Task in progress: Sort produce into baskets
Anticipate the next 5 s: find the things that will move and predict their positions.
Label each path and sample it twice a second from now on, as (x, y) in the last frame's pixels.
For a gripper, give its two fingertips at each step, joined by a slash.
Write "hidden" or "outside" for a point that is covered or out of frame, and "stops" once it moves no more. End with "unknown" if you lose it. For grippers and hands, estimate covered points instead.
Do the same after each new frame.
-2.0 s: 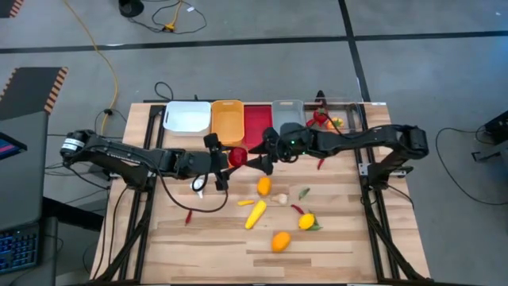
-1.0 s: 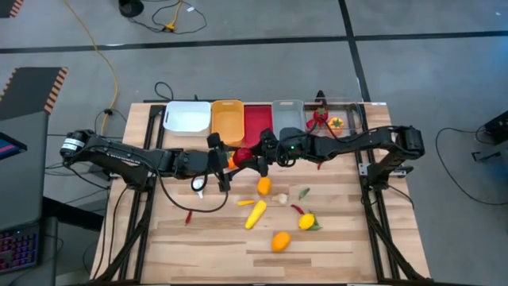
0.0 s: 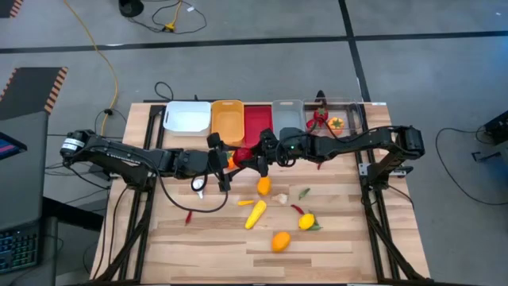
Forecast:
red tomato: (242, 157) (259, 133) (288, 119) (317, 104) (317, 104) (318, 106) (326, 114) stops
robot's left gripper: (241, 148)/(245, 165) (234, 137)/(242, 159) (236, 147)/(239, 170) (235, 151)/(237, 173) (233, 152)/(237, 174) (233, 152)/(237, 174) (225, 152)/(234, 170) (218, 151)/(229, 167) (220, 152)/(232, 167) (223, 152)/(236, 166) (222, 149)/(236, 161)
robot's right gripper: (239, 163)/(242, 153) (249, 136)/(255, 128) (295, 110)/(308, 105) (307, 108)/(321, 104) (307, 109)/(320, 104) (306, 109)/(321, 104) (306, 109)/(321, 104) (305, 108)/(320, 103) (293, 103)/(308, 96) (279, 120)/(292, 109) (272, 135)/(283, 121)

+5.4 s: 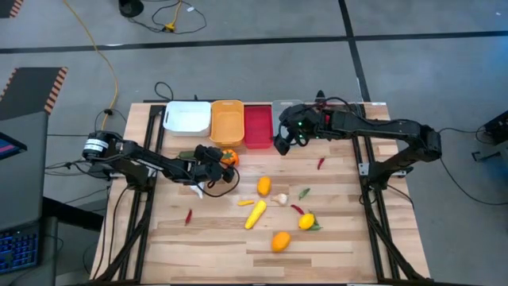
orange tomato: (229, 160) (228, 160) (230, 160) (242, 163) (255, 166) (259, 169) (263, 172) (264, 172) (263, 171) (268, 155) (294, 122)
robot's left gripper: (221, 150)/(235, 161) (223, 153)/(237, 165) (225, 154)/(236, 165) (242, 157)/(251, 171) (257, 157)/(264, 174) (261, 160)/(267, 177) (264, 161)/(271, 180) (266, 162)/(272, 181) (265, 161)/(272, 180) (258, 151)/(269, 170) (253, 157)/(258, 179)
robot's right gripper: (270, 139)/(281, 125) (270, 138)/(280, 124) (270, 138)/(280, 124) (269, 141)/(279, 127) (268, 169)/(272, 152) (264, 174)/(269, 155) (264, 183)/(267, 164) (262, 182)/(265, 166) (263, 182)/(265, 166) (262, 170)/(267, 155) (289, 126)/(300, 117)

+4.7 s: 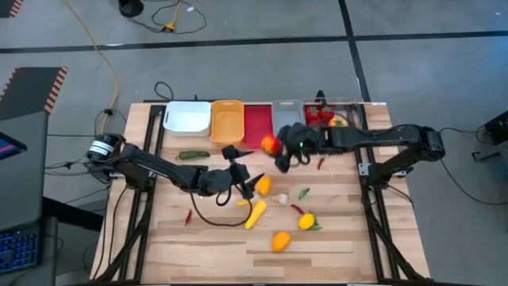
orange tomato: (271, 145) (310, 107) (325, 98) (324, 103) (324, 103) (326, 117) (329, 119) hidden hidden hidden (329, 122)
robot's left gripper: (254, 152)/(263, 172) (251, 156)/(255, 177) (251, 154)/(256, 175) (251, 154)/(255, 175) (251, 154)/(255, 175) (247, 154)/(251, 175) (217, 144)/(220, 164) (197, 144)/(200, 162) (196, 143)/(202, 160) (192, 142)/(200, 157) (190, 143)/(199, 158)
robot's right gripper: (269, 153)/(277, 140) (303, 116)/(316, 109) (316, 106)/(331, 101) (316, 112)/(330, 107) (315, 112)/(330, 107) (315, 113)/(332, 107) (316, 110)/(333, 104) (303, 122)/(318, 112) (286, 143)/(297, 128) (280, 159)/(289, 142) (280, 172)/(286, 153)

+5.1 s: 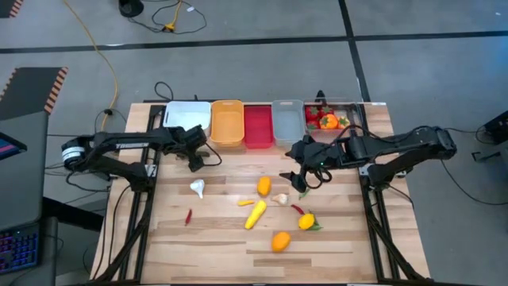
green cucumber: (193, 155) (193, 155) (194, 156) (194, 156) (194, 156) (196, 157) (198, 158) (201, 155) (197, 139) (186, 118) (186, 116)
robot's left gripper: (191, 145)/(199, 159) (193, 148)/(200, 161) (197, 148)/(200, 154) (198, 150)/(200, 154) (199, 151)/(200, 153) (200, 153)/(200, 153) (206, 156)/(206, 156) (206, 152)/(206, 152) (204, 133)/(204, 133) (191, 112)/(191, 112) (190, 106)/(192, 109)

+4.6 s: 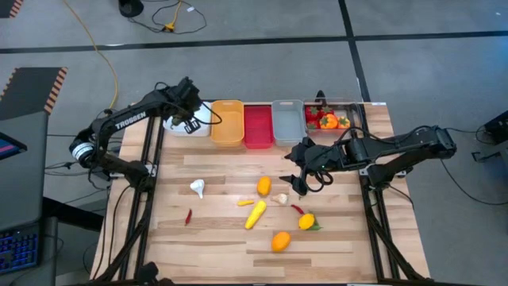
red chili pepper: hidden hidden hidden (321, 163) (321, 163) hidden hidden hidden hidden (277, 161) (271, 164)
robot's left gripper: (189, 112)/(189, 112) (191, 106)/(193, 110) (192, 106)/(195, 111) (193, 107)/(197, 113) (193, 107)/(197, 113) (193, 107)/(197, 113) (193, 107)/(197, 113) (196, 109)/(199, 115) (221, 127)/(222, 133) (247, 152)/(246, 159) (258, 160)/(256, 168)
robot's right gripper: (280, 178)/(285, 158) (280, 179)/(285, 159) (290, 165)/(301, 149) (315, 154)/(331, 147) (316, 161)/(329, 158) (316, 162)/(328, 161) (318, 162)/(325, 161) (318, 161)/(319, 161) (291, 161)/(293, 161) (276, 164)/(277, 163) (270, 167)/(270, 165)

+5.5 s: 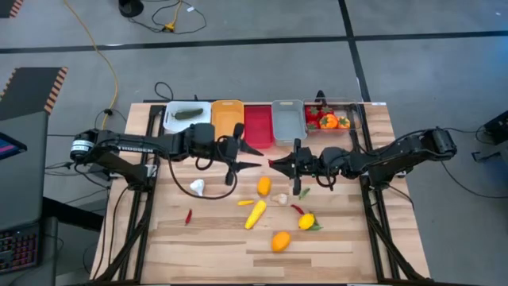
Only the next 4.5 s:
red chili pepper: (271, 163) (271, 163) (271, 163) (271, 163) (266, 157) (247, 139) hidden hidden hidden hidden
robot's left gripper: (263, 155)/(261, 164) (271, 157)/(271, 166) (273, 161)/(273, 164) (273, 162)/(273, 163) (270, 156)/(270, 157) (252, 137)/(252, 137) (213, 108)/(214, 109) (202, 109)/(202, 110) (201, 111)/(204, 117) (191, 130)/(195, 136)
robot's right gripper: (270, 166)/(270, 163) (270, 166)/(270, 163) (270, 166)/(270, 163) (270, 166)/(270, 163) (270, 172)/(271, 161) (275, 172)/(277, 162) (278, 174)/(280, 165) stops

